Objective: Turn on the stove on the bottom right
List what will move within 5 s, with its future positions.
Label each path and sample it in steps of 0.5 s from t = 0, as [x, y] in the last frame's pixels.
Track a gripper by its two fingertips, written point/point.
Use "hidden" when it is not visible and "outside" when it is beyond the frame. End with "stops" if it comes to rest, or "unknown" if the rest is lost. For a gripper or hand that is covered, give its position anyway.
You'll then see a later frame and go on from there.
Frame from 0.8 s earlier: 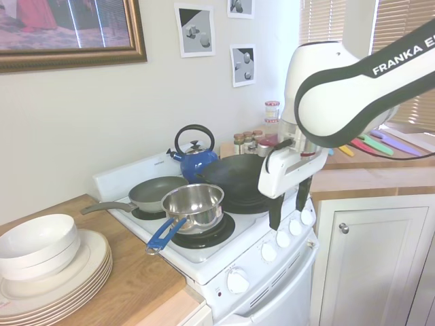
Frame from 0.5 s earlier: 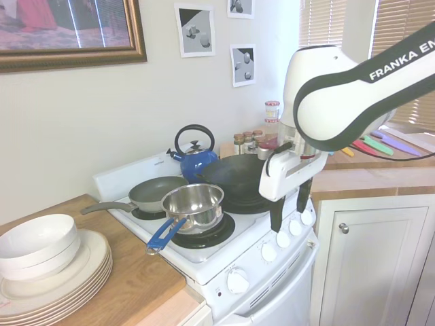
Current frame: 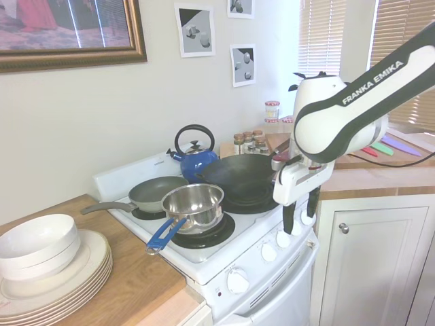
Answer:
robot gripper: [288, 233]/[310, 217] [293, 228]/[312, 213] [306, 217]/[320, 205] [310, 209]/[317, 202] [311, 210]/[316, 205] [312, 213]/[316, 210] [313, 216]/[316, 214] [312, 215]/[315, 213] [311, 213]/[314, 211] [309, 217]/[312, 215] [307, 222]/[310, 220]

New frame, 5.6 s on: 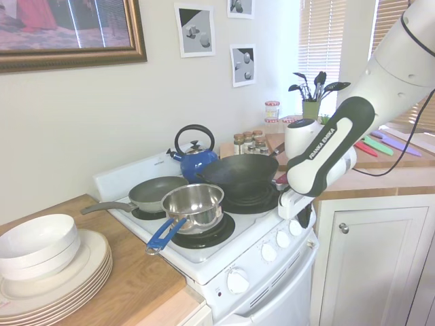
robot gripper: [304, 228]/[307, 226] [306, 231]/[309, 229] [312, 232]/[315, 230] [308, 217]/[311, 215] [304, 220]/[307, 218] [302, 221]/[305, 219] [306, 225]/[309, 223] [308, 228]/[311, 226] [305, 223]/[308, 221] [302, 215]/[305, 213] [301, 214]/[305, 211]

